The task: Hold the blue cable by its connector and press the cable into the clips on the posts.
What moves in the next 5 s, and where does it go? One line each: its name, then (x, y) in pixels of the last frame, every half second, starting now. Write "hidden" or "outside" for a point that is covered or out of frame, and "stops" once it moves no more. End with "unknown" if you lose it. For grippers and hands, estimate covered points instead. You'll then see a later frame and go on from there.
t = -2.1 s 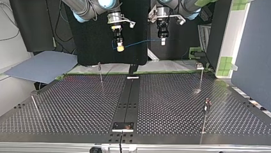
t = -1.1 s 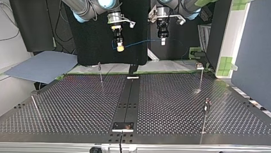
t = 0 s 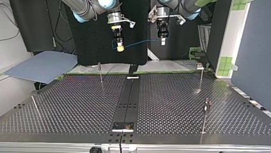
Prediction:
robot's right gripper: (121, 48) (121, 48) (121, 48) (121, 48) (121, 48) (121, 48) (126, 44) (127, 42) (127, 42) (127, 43) (131, 50)

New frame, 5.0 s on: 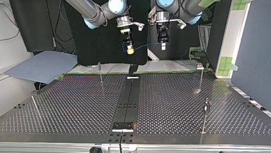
blue cable: (160, 46) (160, 54) (161, 64) (166, 71) (169, 75) (173, 78) (176, 82) (179, 86) (178, 89) (178, 94) (178, 100)
robot's left gripper: (163, 49) (165, 58) (169, 69) (183, 77) (193, 83) (207, 88) (214, 95) (220, 103) (219, 106) (222, 112) (232, 116)
robot's right gripper: (131, 50) (133, 61) (130, 74) (125, 84) (130, 81) (135, 82) (137, 84) (135, 87) (132, 89) (127, 91) (123, 101)

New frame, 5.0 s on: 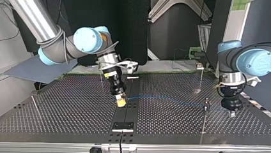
robot's left gripper: (232, 116) (229, 120) (226, 120) (225, 115) (216, 105) (212, 96) (212, 94) (209, 93) stops
robot's right gripper: (123, 101) (119, 109) (118, 110) (118, 109) stops

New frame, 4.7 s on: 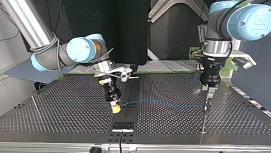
blue cable: (176, 102) (176, 102) (176, 102) (176, 102) (176, 102) (176, 102) (176, 102) (176, 102) (176, 101) (176, 95) (177, 88)
robot's left gripper: (208, 93) (207, 93) (207, 92) (198, 95) (190, 101) (187, 110) (189, 112) (192, 113) (189, 113) (178, 102) (164, 88)
robot's right gripper: (118, 107) (119, 107) (119, 106) (119, 106) (119, 106) (119, 106) (119, 106) (119, 106) (119, 105) (117, 96) (114, 87)

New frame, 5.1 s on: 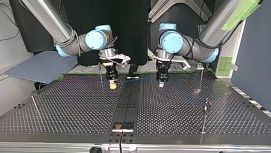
blue cable: (178, 87) (178, 85) (179, 83) (178, 81) (177, 79) (175, 78) (173, 76) (169, 73) (166, 70) stops
robot's left gripper: (161, 86) (144, 76) (134, 69) (130, 67) (125, 64) (123, 59) (122, 53) (122, 49) (120, 52) (120, 54) (115, 56)
robot's right gripper: (115, 84) (115, 71) (111, 62) (108, 51) (103, 52) (97, 53) (91, 54) (84, 58) (82, 57) (79, 58) (81, 57)

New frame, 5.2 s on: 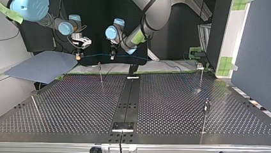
blue cable: (164, 71) (163, 72) (162, 74) (161, 75) (161, 76) (160, 77) (159, 78) stops
robot's left gripper: (112, 59) (110, 61) (107, 64) (108, 67) (109, 66) (111, 68) (113, 72) (111, 75) stops
robot's right gripper: (81, 57) (77, 60) (74, 62) (73, 63) (72, 65) (73, 65) (70, 68) (68, 71) (69, 72) stops

